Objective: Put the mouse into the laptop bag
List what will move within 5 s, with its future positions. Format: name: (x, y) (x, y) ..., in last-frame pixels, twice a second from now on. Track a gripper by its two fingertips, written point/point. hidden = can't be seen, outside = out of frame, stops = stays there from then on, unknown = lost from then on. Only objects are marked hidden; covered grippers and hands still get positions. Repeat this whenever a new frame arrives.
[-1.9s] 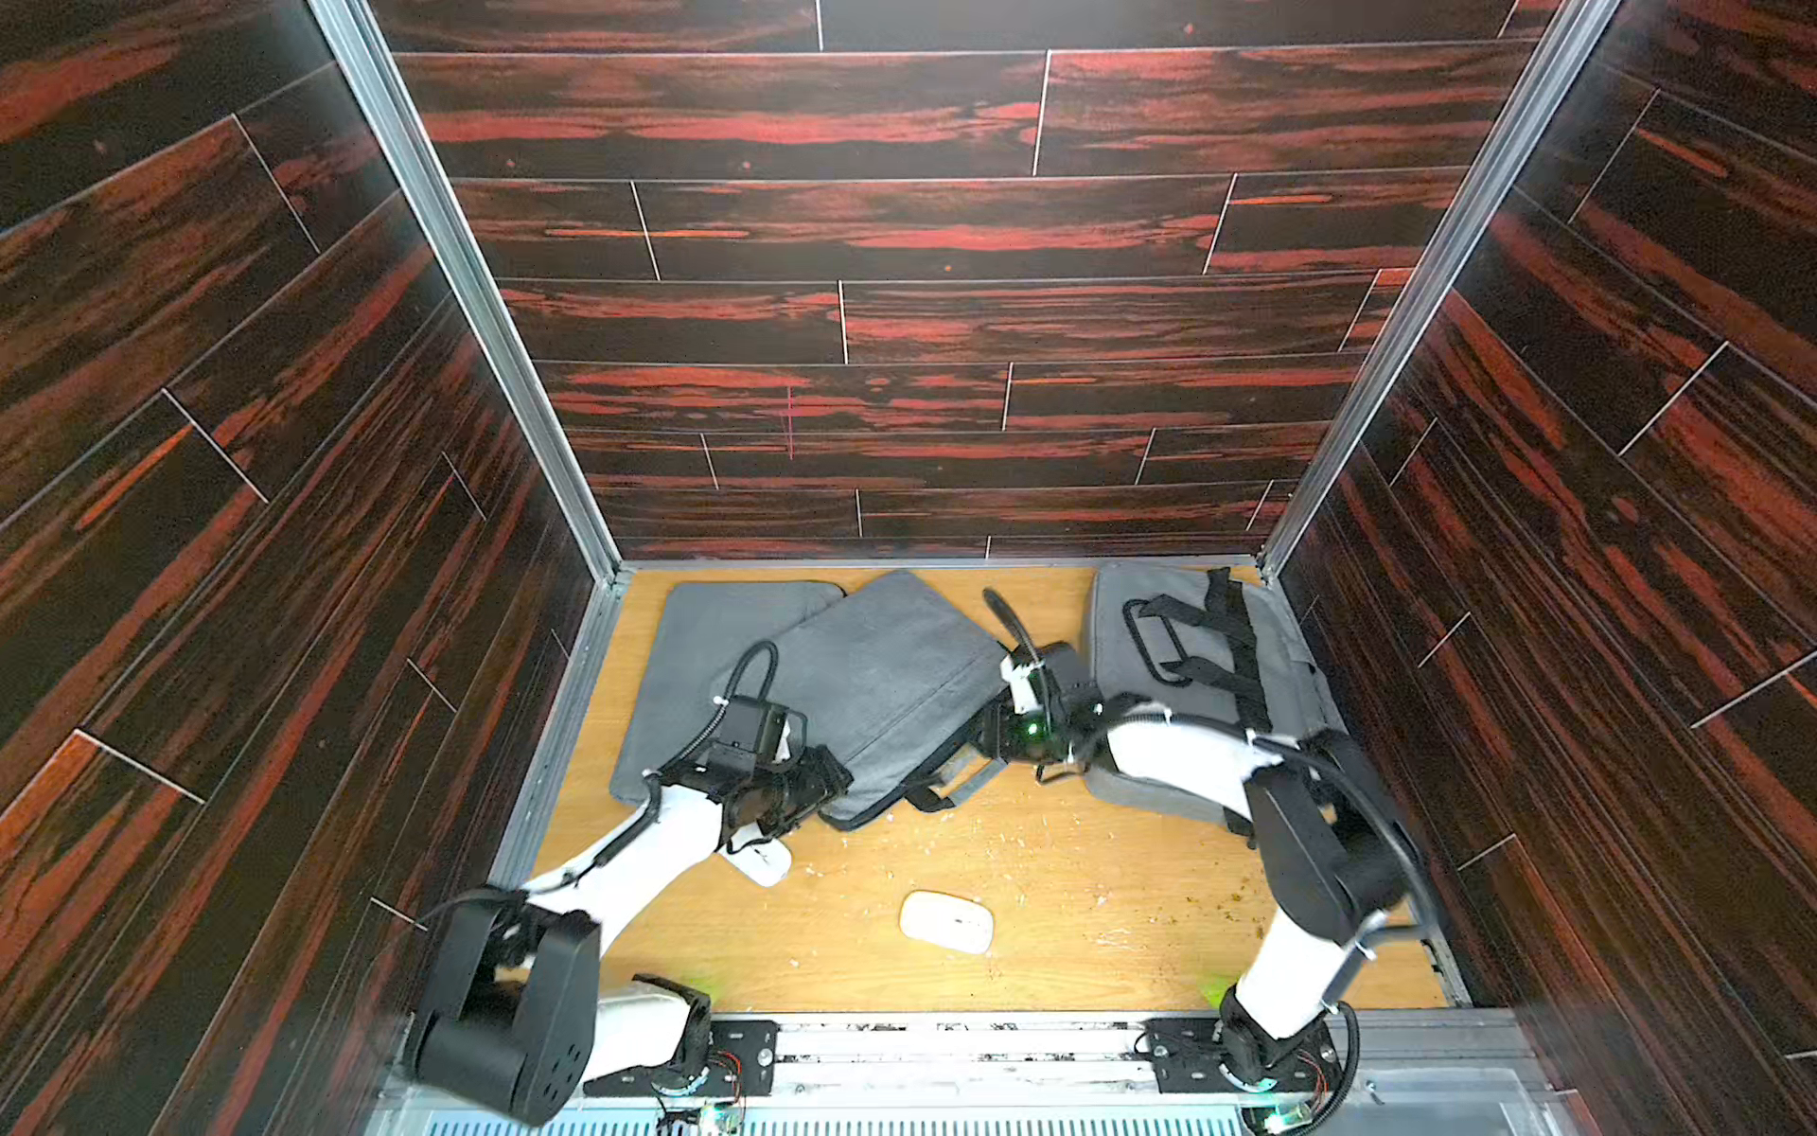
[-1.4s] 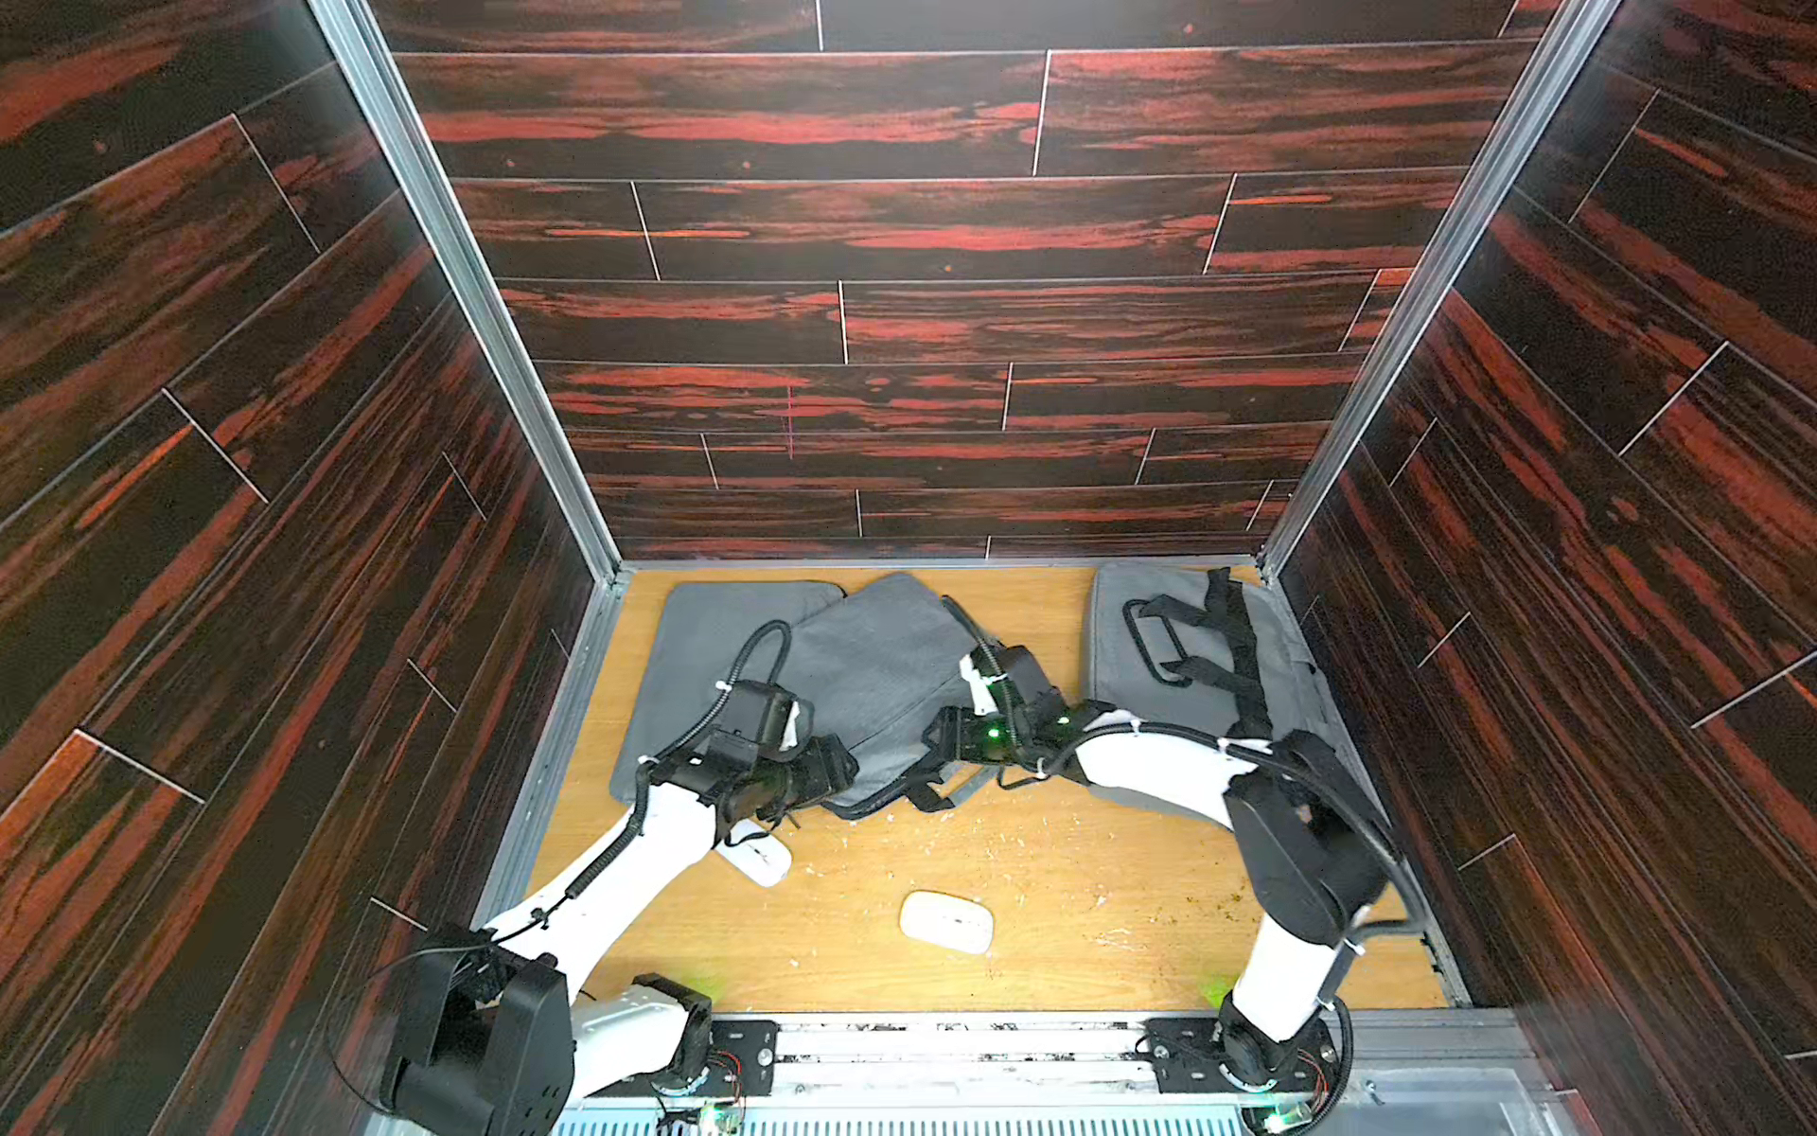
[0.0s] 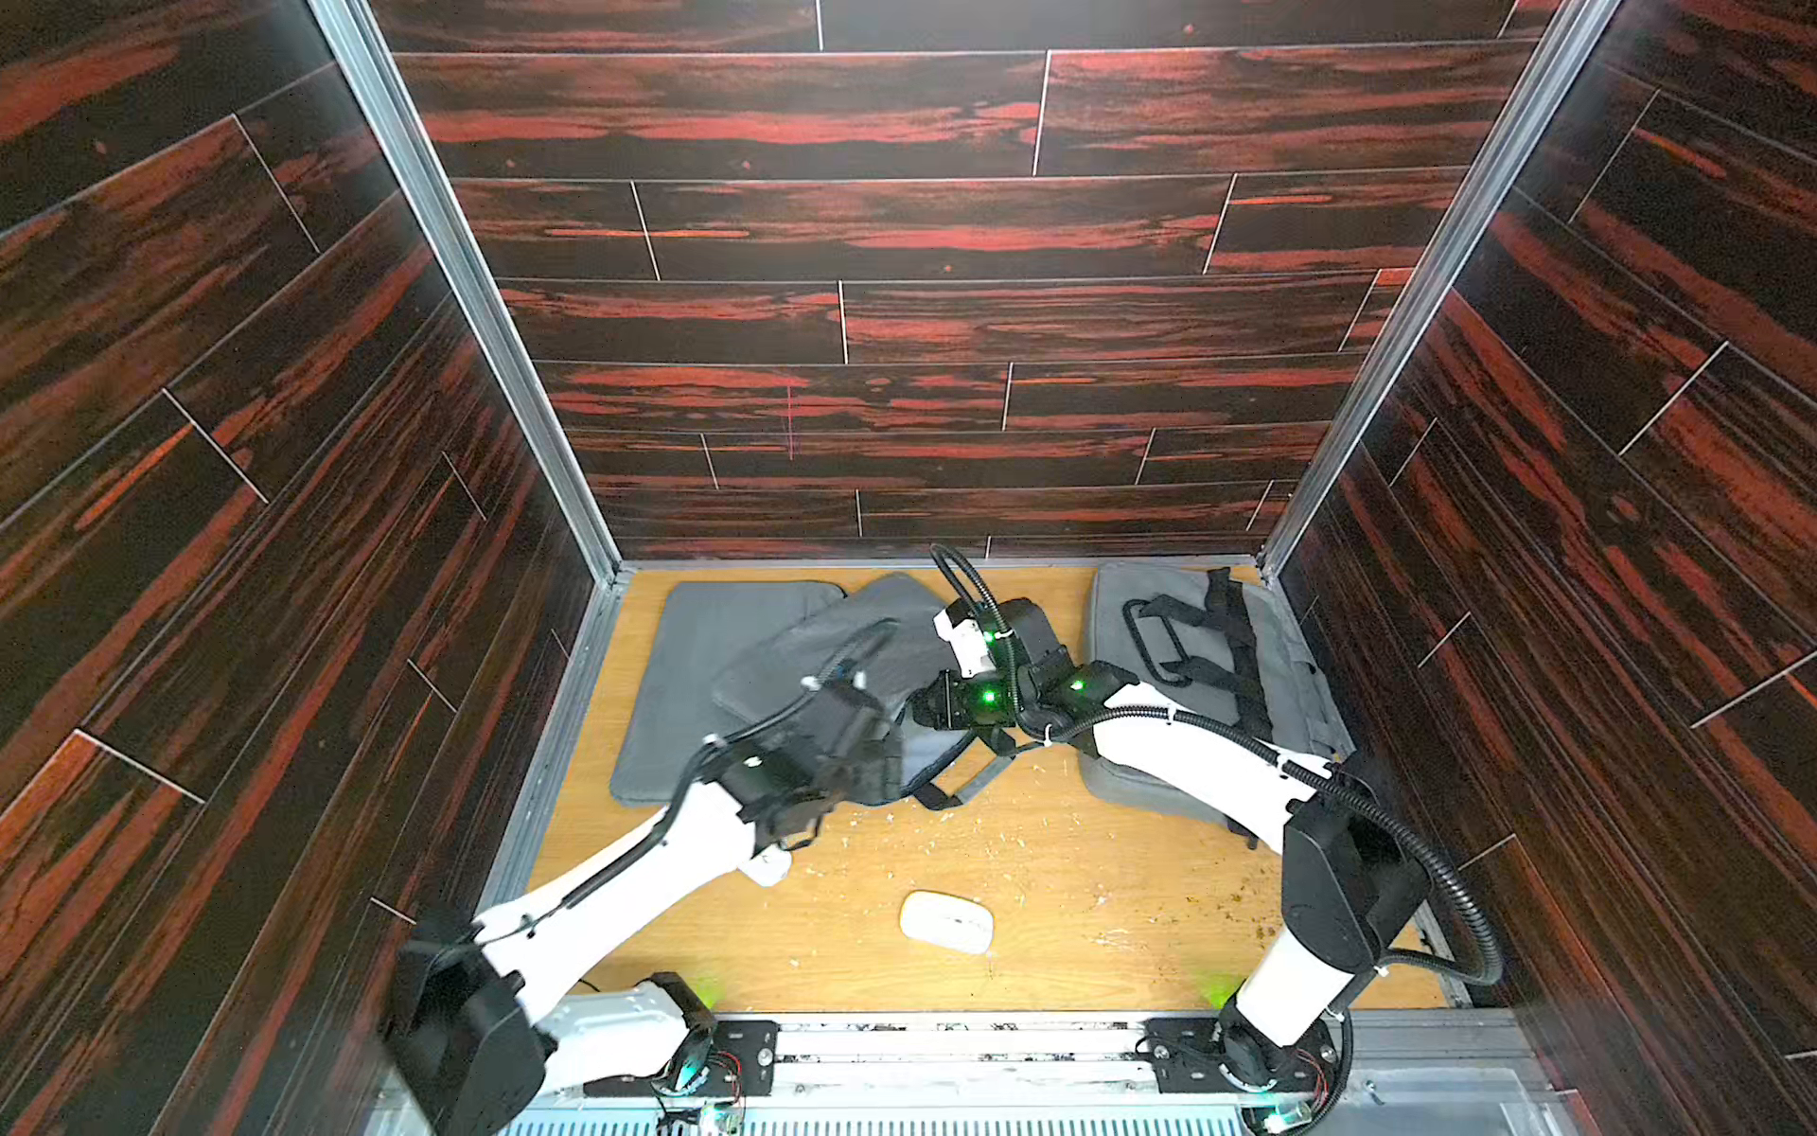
white computer mouse: (945, 920) (945, 920) (945, 920) (945, 920) (945, 920) (937, 903) (920, 772) (931, 801) (939, 806) stops
grey laptop bag with carry handles: (875, 684) (880, 683) (886, 682) (900, 682) (900, 682) (900, 684) (906, 687) stops
robot's left gripper: (828, 748)/(893, 752) (838, 711)/(898, 724) (892, 704)/(896, 705) (889, 707)/(893, 707) (876, 714)/(880, 714) (882, 716)/(887, 716) (895, 725)/(899, 724) (906, 726)/(909, 725) stops
robot's right gripper: (919, 702)/(919, 702) (920, 701)/(920, 701) (960, 734)/(976, 734) (968, 884)/(1007, 854) (945, 959)/(978, 904) (945, 927)/(966, 896) (920, 798)/(946, 776) (922, 800)/(940, 785) (919, 813)/(956, 786) (941, 826)/(985, 798) (949, 831)/(981, 812)

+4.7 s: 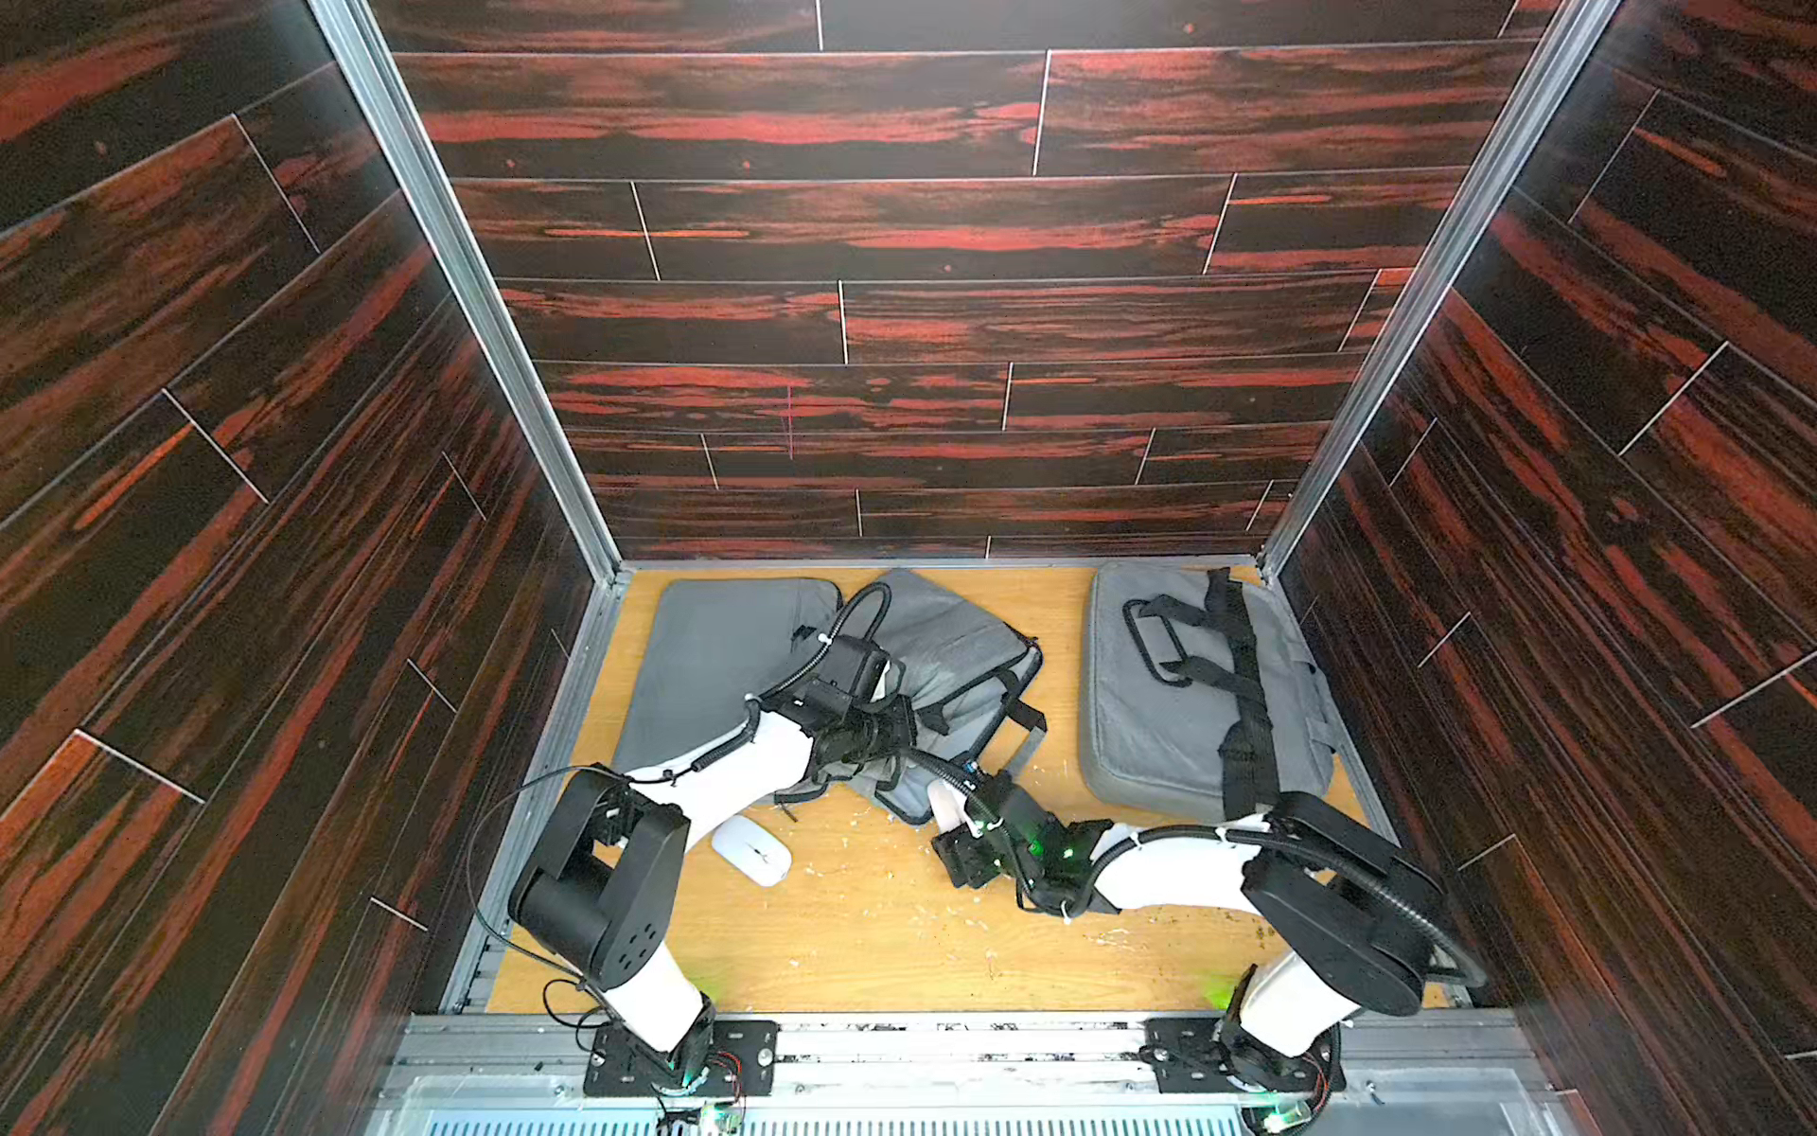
white computer mouse: (951, 812) (947, 803) (944, 793) (940, 784) (937, 783) (931, 781) (931, 781) hidden hidden hidden hidden
robot's left gripper: (913, 729)/(917, 727) (917, 730)/(921, 729) (923, 732)/(927, 731) (933, 738)/(936, 737) (933, 739)/(937, 738) (935, 740)/(938, 739) (936, 742)/(939, 741) (935, 743)/(939, 742) (863, 755)/(917, 741) (838, 807)/(898, 781) (855, 798)/(907, 769)
robot's right gripper: (937, 839)/(980, 813) (944, 807)/(975, 788) (914, 790)/(943, 770) (916, 809)/(966, 777) (982, 822)/(983, 822) (937, 773)/(937, 773) (976, 791)/(976, 791) (933, 774)/(933, 774) (1047, 742)/(1068, 742) (1026, 621)/(1063, 624) (1018, 618)/(1048, 622)

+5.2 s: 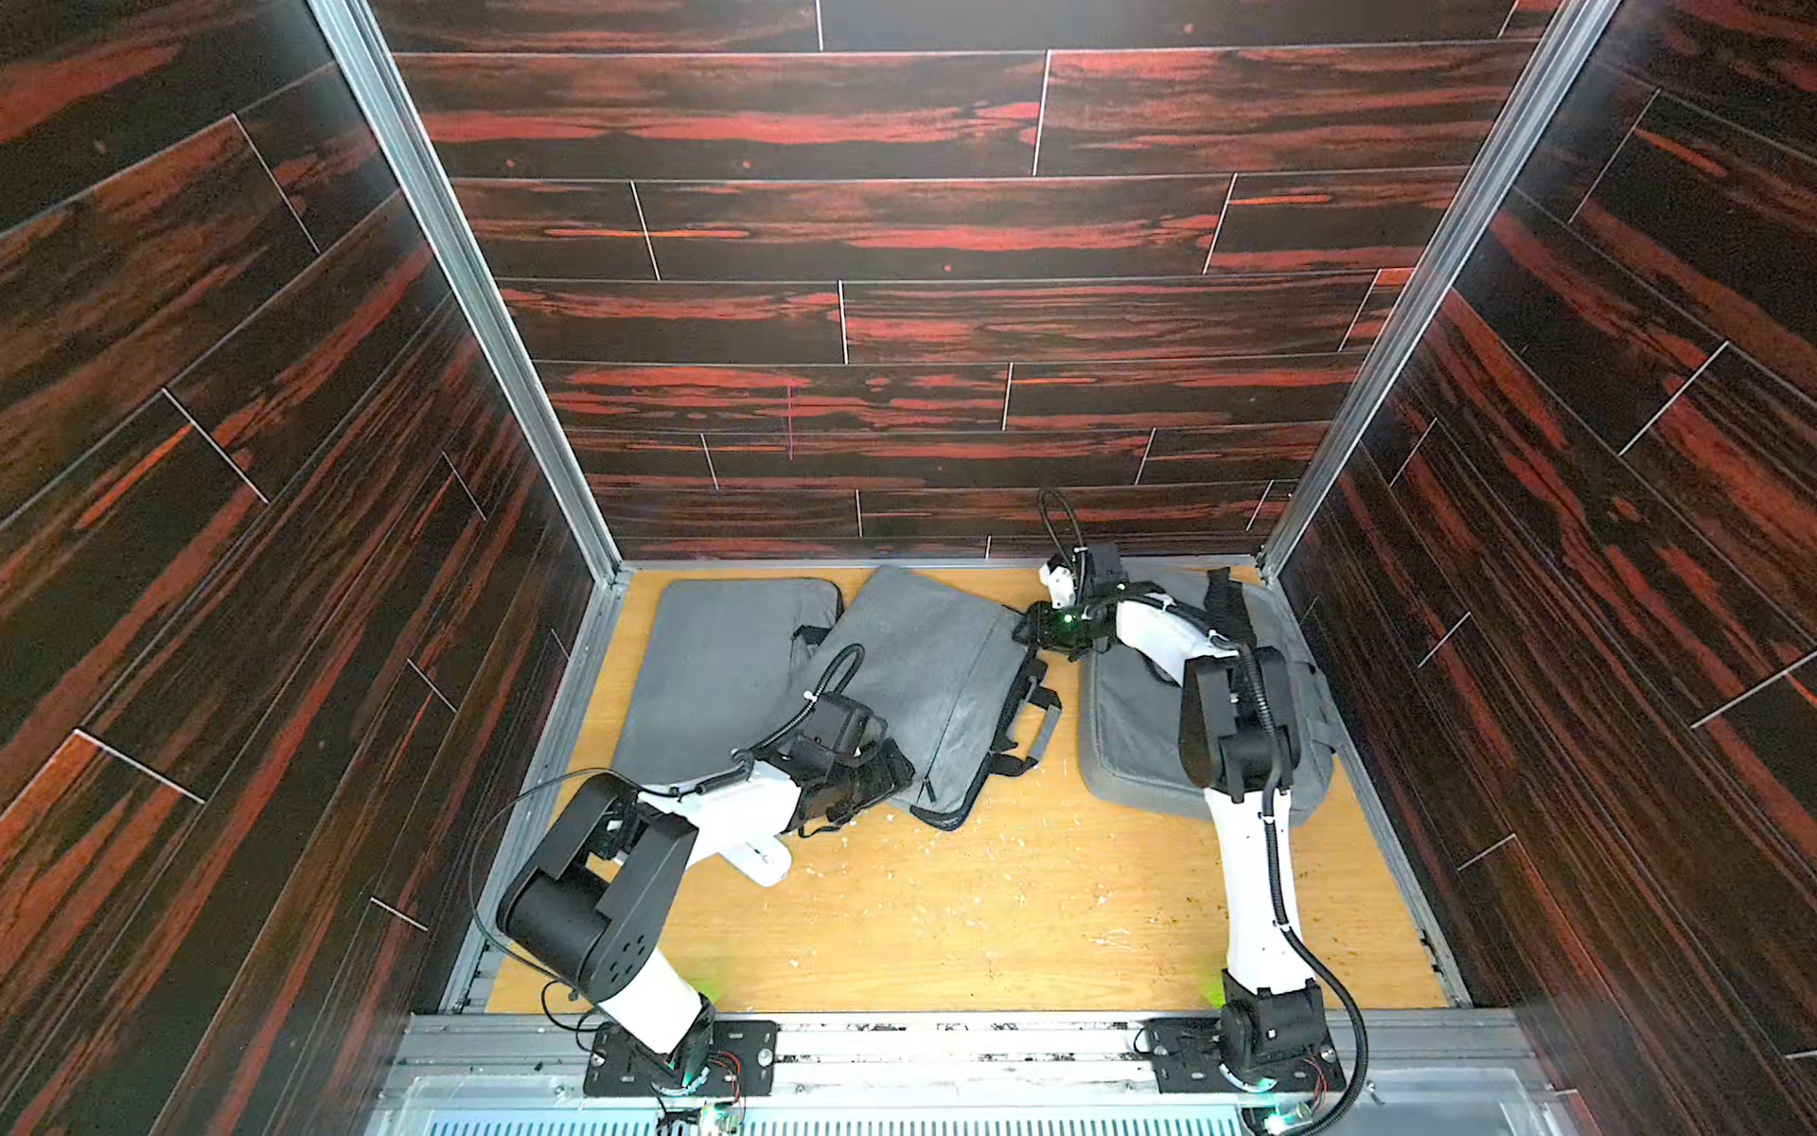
grey laptop bag with carry handles: (917, 690) (931, 704) (897, 696) (915, 699) (946, 678) (975, 643) (972, 644) (957, 642) (949, 665) stops
plain grey laptop sleeve: (727, 690) (727, 690) (710, 679) (703, 670) stops
robot's left gripper: (869, 789)/(910, 765) (868, 771)/(874, 768) (804, 747)/(810, 744) (822, 683)/(827, 680) (858, 648)/(866, 642) (849, 631)/(883, 614) (841, 673)/(882, 655) (844, 724)/(886, 705) (875, 747)/(919, 734) (923, 820)/(971, 823) (956, 818)/(1004, 824)
robot's right gripper: (1016, 636)/(1038, 640) (1045, 665)/(1046, 665) (1017, 703)/(1018, 703) (985, 781)/(986, 781) (912, 841)/(939, 838) (1022, 766)/(1059, 768) (1071, 622)/(1108, 630) (1046, 646)/(1077, 653) (989, 734)/(1019, 740) (1020, 796)/(1051, 809) (1002, 776)/(1015, 783)

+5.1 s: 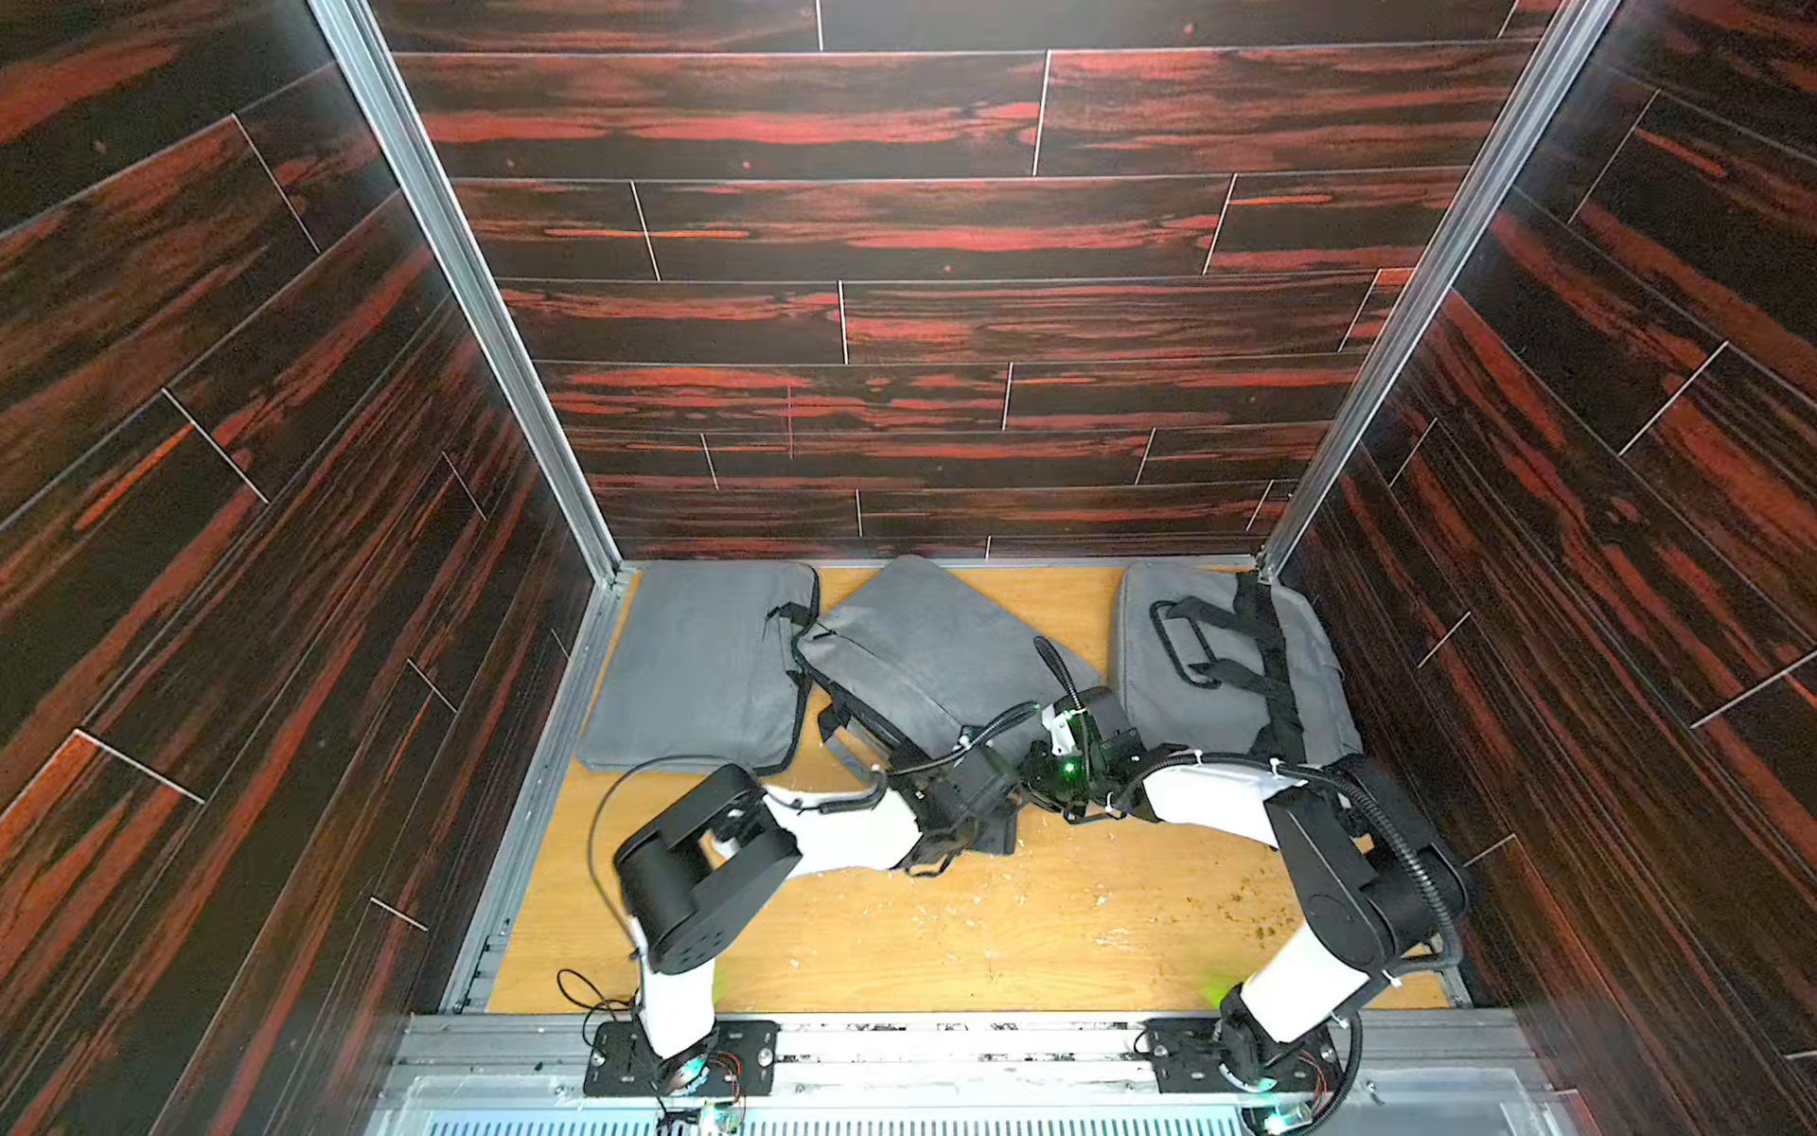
robot's right gripper: (1005, 781)/(1010, 784) (1006, 784)/(1006, 784) (1011, 790)/(1012, 790) (1012, 795)/(1012, 795) (1007, 795)/(1007, 795) (1018, 789)/(1018, 789) (1033, 752)/(1045, 760) (984, 792)/(1006, 804) (991, 802)/(991, 802) stops

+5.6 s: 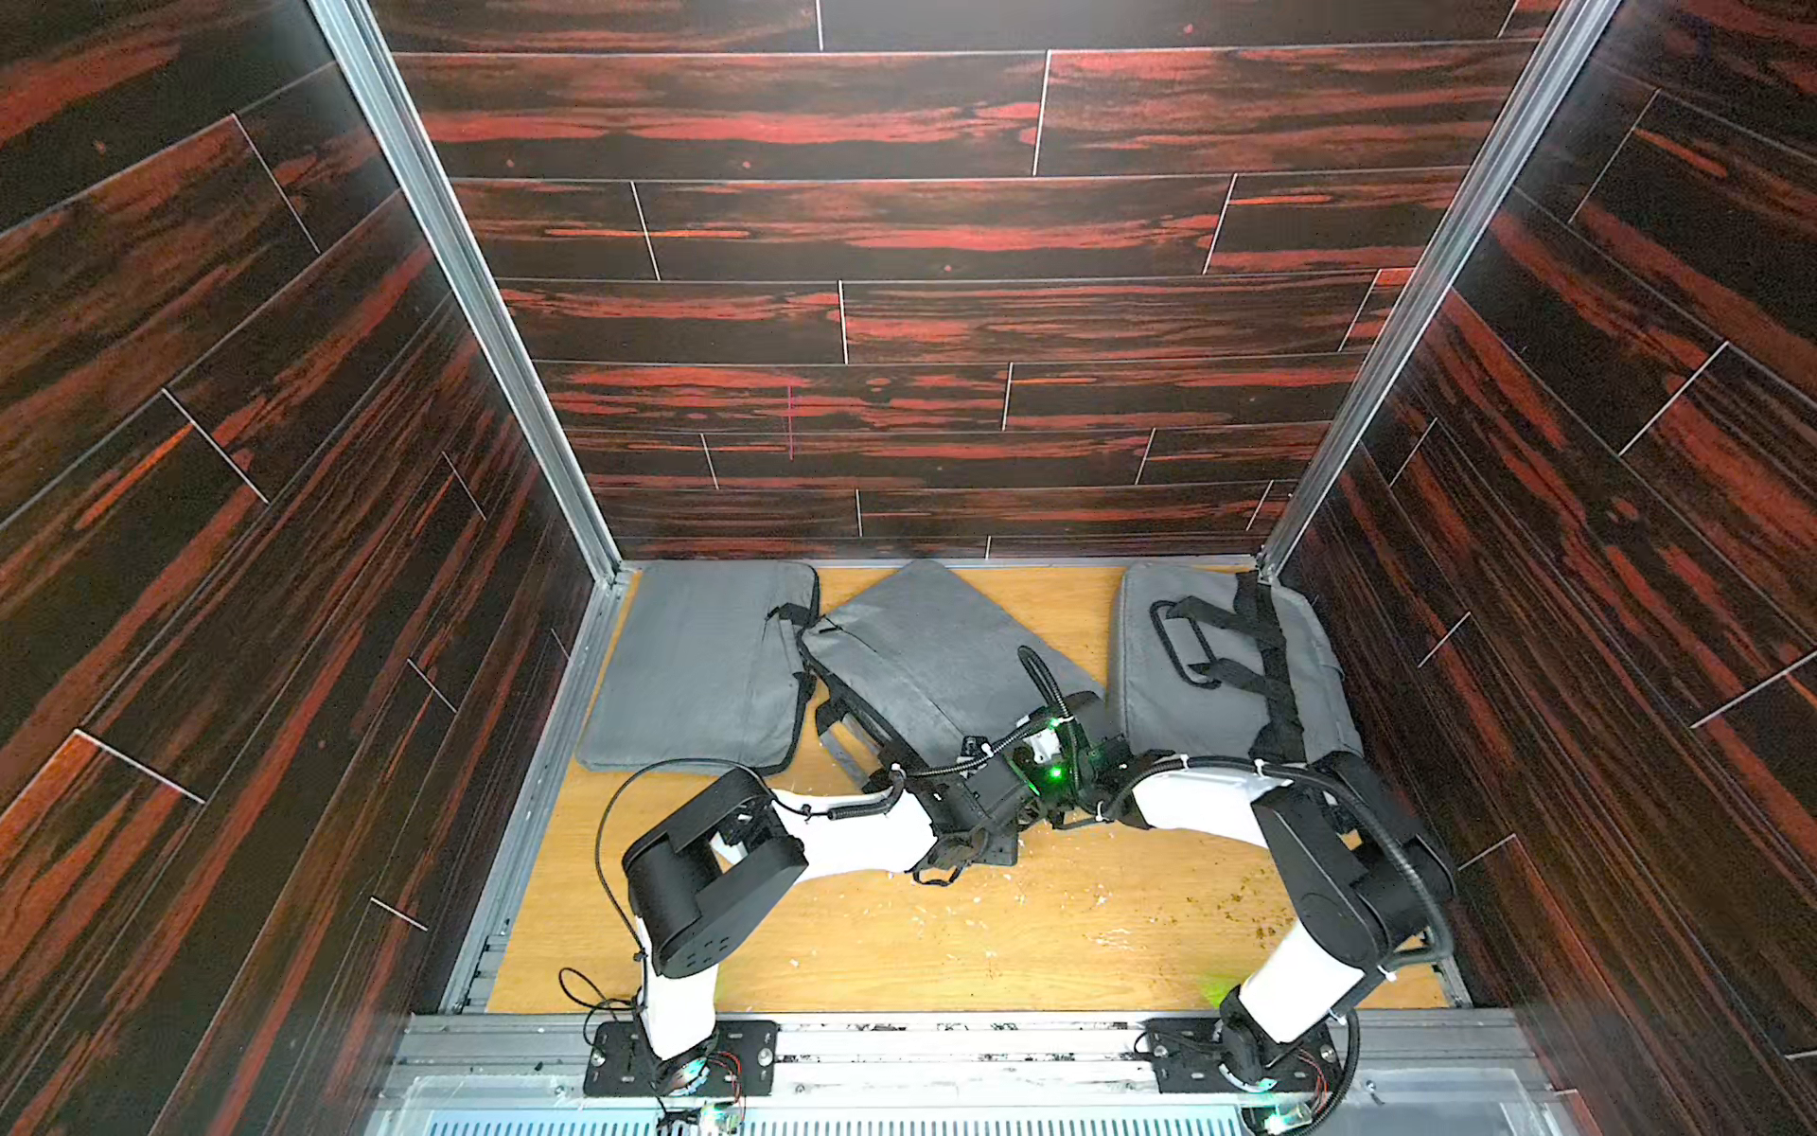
grey laptop bag with carry handles: (951, 682) (951, 682) (951, 682) (951, 680) (952, 679) (956, 677) (972, 660) stops
robot's left gripper: (965, 828)/(1007, 831) (960, 821)/(990, 822) (970, 821)/(971, 821) (968, 827)/(969, 827) (965, 826)/(966, 826) (934, 792)/(935, 792) (823, 772)/(825, 771) (856, 787)/(888, 778) (966, 781)/(1008, 778) (976, 751)/(997, 749) (900, 720)/(902, 719)
robot's right gripper: (980, 796)/(980, 796) (971, 782)/(971, 782) (972, 783)/(988, 795) (966, 791)/(987, 805) (998, 804)/(999, 804) (1021, 792)/(1022, 793) (1093, 720)/(1094, 721) (1090, 703)/(1091, 703) stops

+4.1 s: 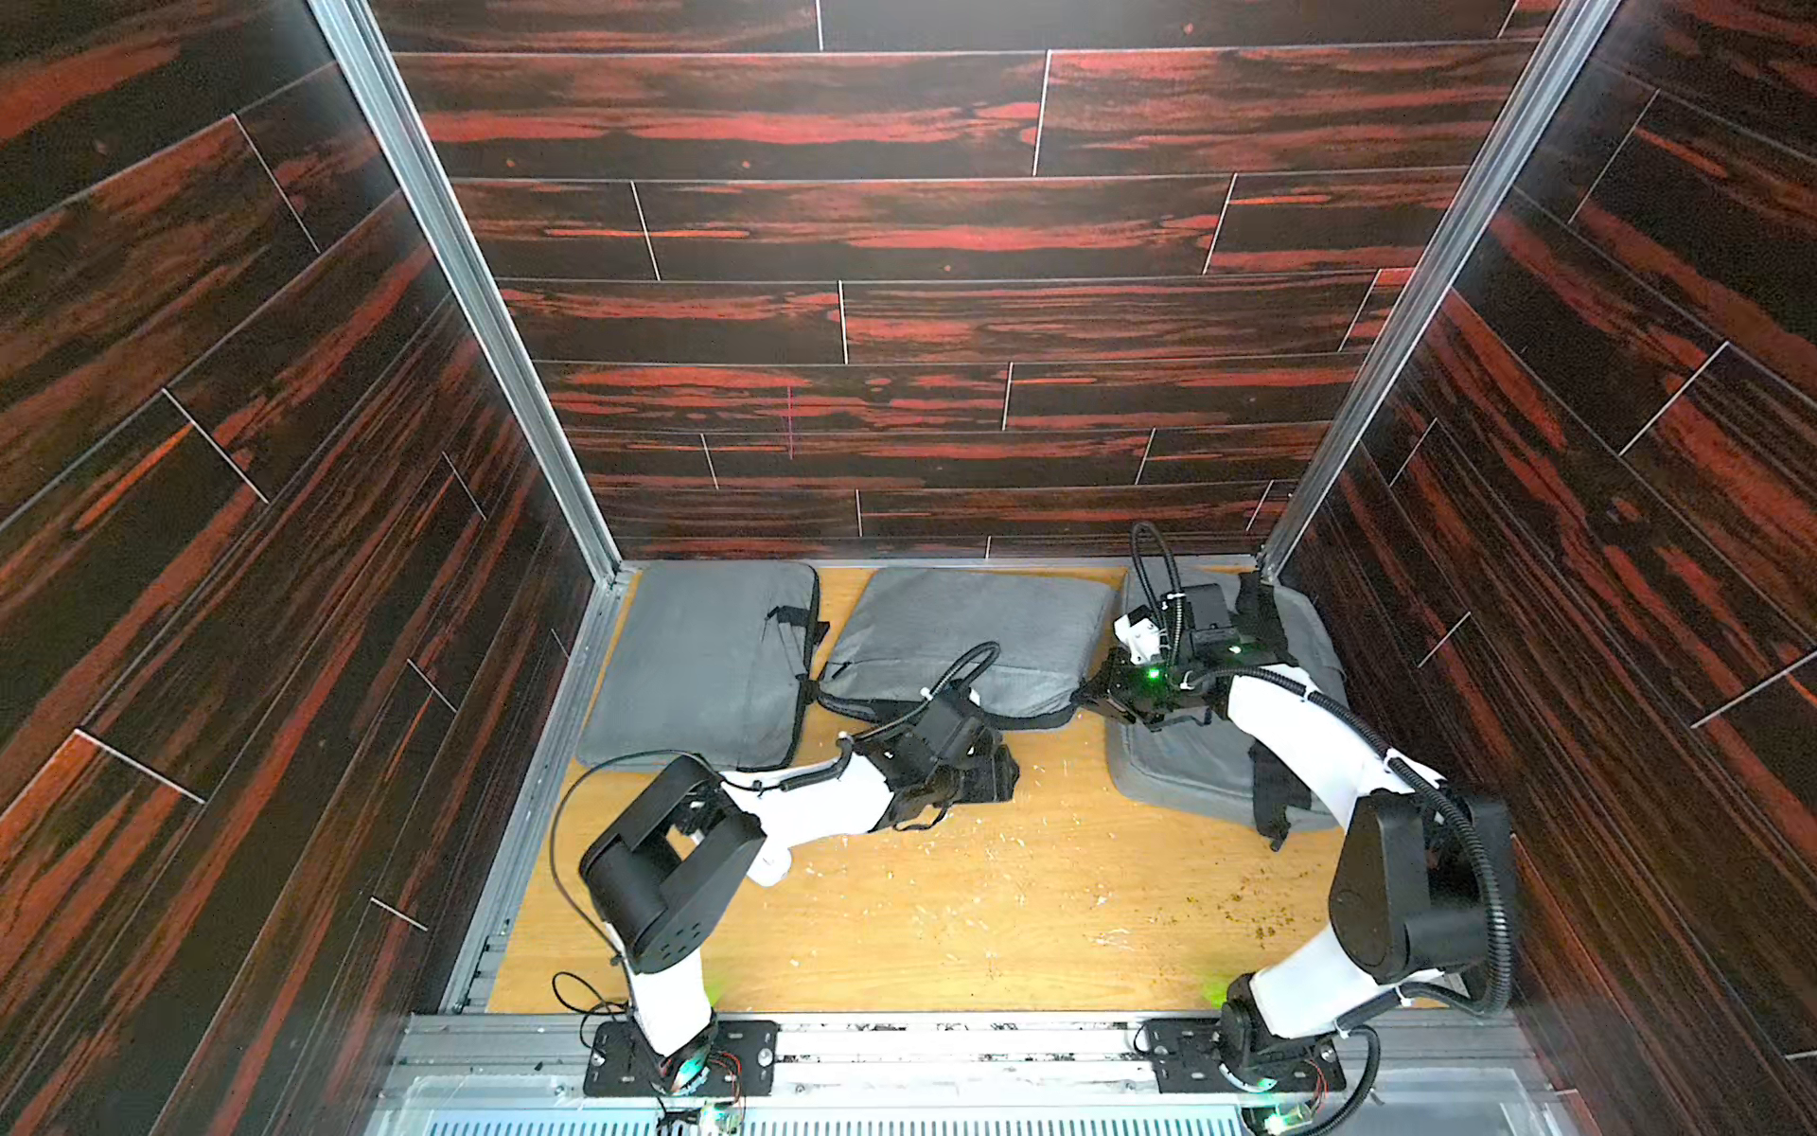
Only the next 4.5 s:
robot's left gripper: (973, 770)/(1016, 767) (965, 746)/(976, 745) (894, 724)/(898, 723) (993, 775)/(1026, 774) (991, 753)/(1023, 749) (979, 737)/(1004, 732) (994, 734)/(997, 734) (983, 741)/(987, 740) (986, 738)/(999, 735) (997, 727)/(999, 726)

